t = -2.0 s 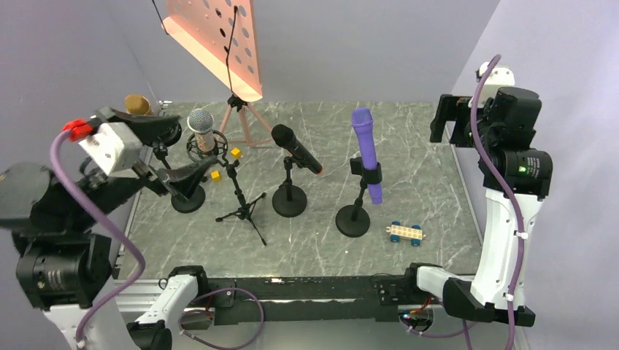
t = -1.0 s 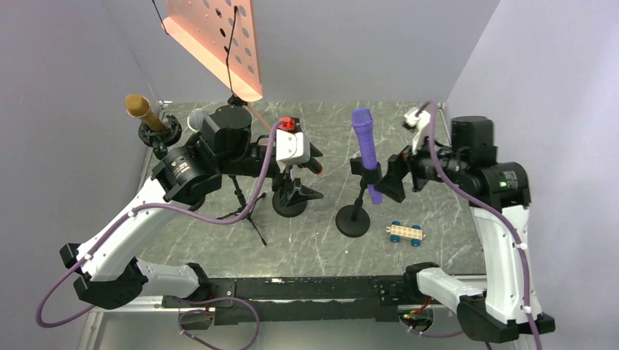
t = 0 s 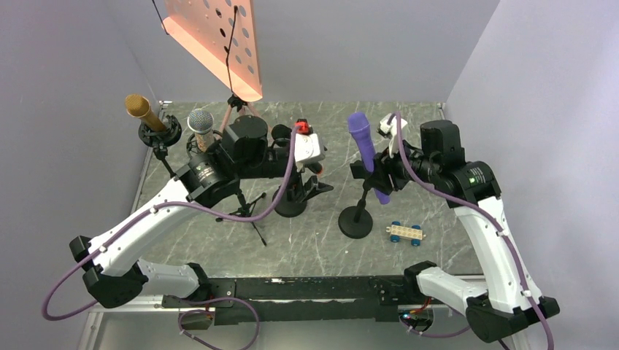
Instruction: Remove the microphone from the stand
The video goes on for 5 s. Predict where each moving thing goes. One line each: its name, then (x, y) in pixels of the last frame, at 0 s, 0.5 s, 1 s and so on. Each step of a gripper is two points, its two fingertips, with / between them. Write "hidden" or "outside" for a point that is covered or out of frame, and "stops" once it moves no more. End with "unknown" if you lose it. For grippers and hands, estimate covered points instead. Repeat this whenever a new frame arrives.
purple microphone: (368, 157) (358, 175) (355, 177) (352, 174) (350, 170) (351, 169) (352, 165) (354, 161) (364, 163) (374, 168) (377, 170)
robot's left gripper: (327, 150)/(333, 186) (336, 158)/(341, 195) (356, 166)/(356, 199) (344, 164)/(345, 195) (348, 169)/(347, 194) (350, 171)/(349, 190) (350, 169)/(351, 187) (352, 166)/(354, 184) (353, 158)/(356, 183) (354, 162)/(354, 193) (371, 167)/(369, 195)
robot's right gripper: (367, 180)/(376, 170) (366, 202)/(370, 186) (362, 202)/(364, 185) (360, 198)/(362, 182) (357, 194)/(360, 178) (357, 192)/(360, 177) (349, 162)/(360, 135) (344, 160)/(351, 140) (342, 157)/(344, 148) (365, 168)/(367, 157) (366, 172)/(366, 160)

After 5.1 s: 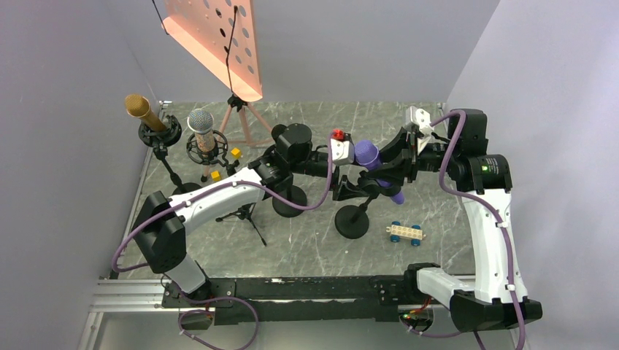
purple microphone: (377, 170) (379, 166) (382, 165) (382, 164) (385, 146) (396, 137) (413, 148) (425, 160) (429, 177) (431, 182) (420, 184)
robot's left gripper: (371, 167)/(369, 195) (371, 166)/(369, 196) (372, 171)/(371, 198) (373, 174)/(372, 193) (373, 179)/(373, 187) (373, 171)/(374, 188) (370, 147)/(372, 177) (347, 120)/(349, 162) (331, 129)/(334, 169) (332, 127)/(335, 167) (324, 126)/(331, 166)
robot's right gripper: (366, 171)/(366, 160) (368, 166)/(369, 155) (371, 163)/(372, 153) (370, 161)/(371, 152) (371, 149)/(373, 139) (391, 86)/(397, 74) (408, 101)/(418, 99) (420, 161)/(429, 161) (424, 174)/(433, 172) (417, 177)/(437, 177) (416, 133)/(441, 122)

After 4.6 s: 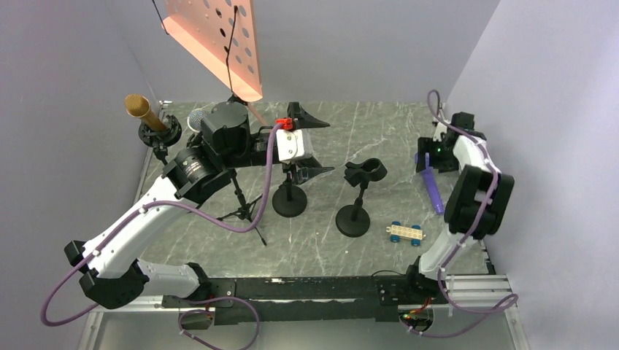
purple microphone: (430, 182) (416, 185) (404, 188) (407, 187) (416, 184) (421, 183) (415, 184) (410, 185) stops
black stand with wide clip: (358, 199) (358, 199) (358, 199) (358, 199) (359, 194) (365, 176) (367, 164) (363, 191) (368, 202) (368, 196) (363, 198)
robot's left gripper: (329, 126)/(334, 166) (324, 127)/(331, 166) (323, 130)/(330, 169) (322, 130)/(328, 169) (322, 130)/(328, 169) (321, 130)/(327, 169) (319, 134)/(325, 173) (325, 153)/(330, 184) (349, 183)/(352, 205) (358, 191)/(368, 211) (364, 202)/(365, 204)
robot's right gripper: (418, 170)/(439, 171) (398, 142)/(419, 122) (358, 175)/(365, 150) (359, 177)/(365, 163) (360, 171)/(366, 158) (365, 148)/(375, 138) (368, 127)/(380, 119) (380, 156)/(390, 145) (384, 166)/(394, 158) (394, 156)/(406, 156) (392, 161)/(404, 160)

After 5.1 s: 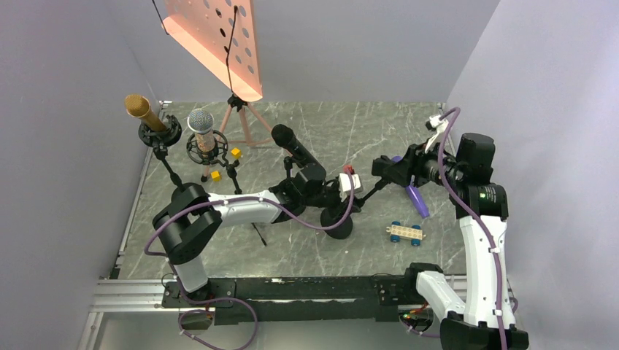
black stand with wide clip: (360, 201) (352, 207) (352, 203) (354, 203) (355, 206) (362, 196) (359, 197) (359, 203) (362, 200) (366, 185) (374, 173)
robot's left gripper: (360, 206)/(361, 209) (353, 212)/(353, 217) (354, 202)/(356, 207) (350, 194)/(356, 209) (360, 205)/(361, 216) (368, 191)/(370, 195) (347, 182)/(353, 198) (363, 204)/(363, 212) (366, 196)/(368, 201) (359, 181)/(364, 201) (354, 175)/(354, 198)
robot's right gripper: (385, 169)/(396, 164) (372, 185)/(378, 177) (376, 179)/(386, 179) (377, 175)/(387, 175) (374, 177)/(383, 173) (392, 163)/(403, 169) (384, 175)/(393, 173) (381, 183)/(389, 177) (387, 174)/(397, 177) (395, 155)/(407, 156) (378, 150)/(391, 145)

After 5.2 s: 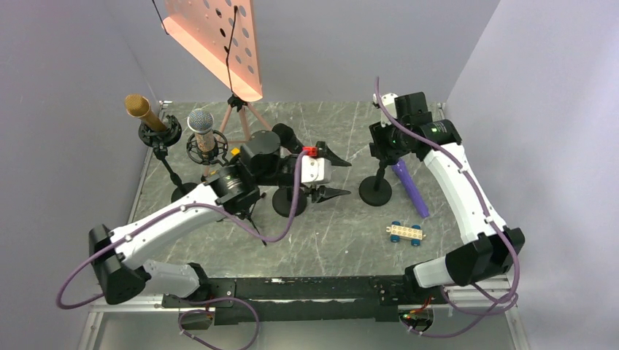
black stand with wide clip: (378, 168) (376, 162) (379, 158) (370, 155) (362, 152) (356, 150) stops
black microphone with orange end: (296, 148) (296, 148) (296, 148) (296, 148) (296, 148) (296, 148) (296, 148) (296, 148) (315, 162) (334, 176) (344, 180)
black stand with narrow clip: (289, 189) (289, 189) (289, 189) (289, 189) (289, 189) (289, 189) (289, 189) (289, 189) (308, 202) (326, 214) (329, 216)
robot's left gripper: (351, 166)/(351, 191) (328, 156)/(329, 187) (320, 157)/(321, 187) (320, 155)/(322, 186) (321, 154)/(322, 184) (308, 142)/(312, 180) (264, 169)/(265, 207) (254, 161)/(259, 197) (259, 161)/(265, 197) (309, 164)/(314, 193) (325, 170)/(331, 199)
robot's right gripper: (377, 155)/(390, 150) (366, 133)/(378, 129) (368, 117)/(381, 114) (366, 113)/(379, 111) (361, 108)/(373, 105) (352, 90)/(375, 78) (317, 139)/(327, 113) (287, 160)/(293, 136) (295, 153)/(299, 142) (328, 182)/(331, 169) (340, 184)/(344, 172)

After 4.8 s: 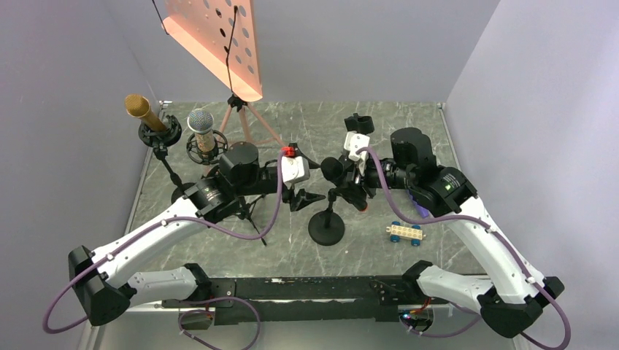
black microphone with orange end: (342, 182) (345, 178) (348, 175) (355, 165) (416, 79) (437, 134) (434, 163) (429, 182) stops
black stand with narrow clip: (329, 217) (329, 215) (330, 213) (330, 212) (343, 206) stops
robot's left gripper: (321, 167)/(326, 196) (331, 178)/(335, 202) (338, 184)/(340, 193) (339, 182)/(340, 188) (339, 188)/(339, 188) (331, 176)/(333, 195) (326, 163)/(329, 194) (322, 166)/(325, 196) (320, 162)/(325, 192) (324, 157)/(329, 186) (310, 167)/(316, 194)
robot's right gripper: (336, 188)/(339, 175) (343, 177)/(348, 165) (341, 177)/(346, 165) (346, 166)/(352, 156) (408, 73)/(419, 69) (431, 127)/(444, 125) (424, 174)/(434, 170) (422, 179)/(431, 176) (420, 174)/(439, 170) (391, 151)/(407, 131) (345, 197)/(342, 171)

